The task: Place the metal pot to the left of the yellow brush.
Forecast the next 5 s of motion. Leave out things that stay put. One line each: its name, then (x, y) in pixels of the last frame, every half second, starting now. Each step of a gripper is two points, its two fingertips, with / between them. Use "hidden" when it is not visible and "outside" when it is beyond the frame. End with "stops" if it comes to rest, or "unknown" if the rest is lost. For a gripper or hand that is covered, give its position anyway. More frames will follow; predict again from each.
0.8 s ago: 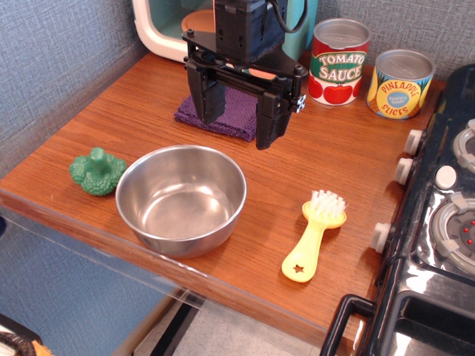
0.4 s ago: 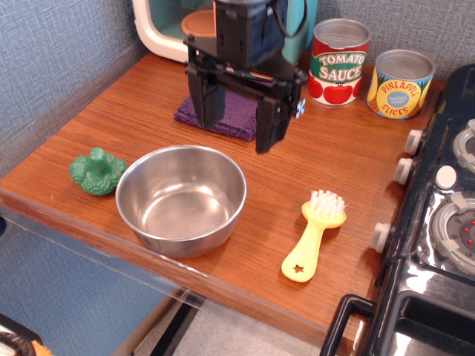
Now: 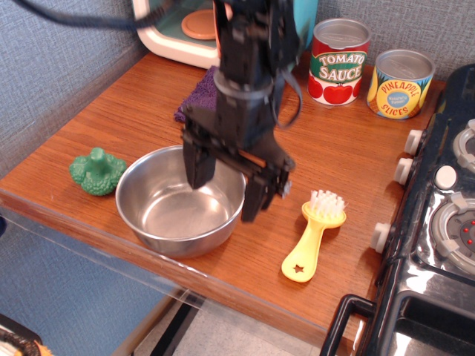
metal pot: (181, 201) (183, 200) (184, 200) (204, 174) (160, 107) (104, 89) (97, 96) (101, 98) (105, 101) stops
black robot gripper: (198, 185)/(251, 220) (210, 212)/(245, 234) (223, 239)/(239, 249) (246, 211)/(261, 221) (206, 130)/(220, 137) (149, 104)/(162, 110) (137, 104)/(156, 110) (136, 98)/(162, 106) (136, 92)/(168, 101) (151, 78)/(194, 92) (173, 76)/(225, 96)

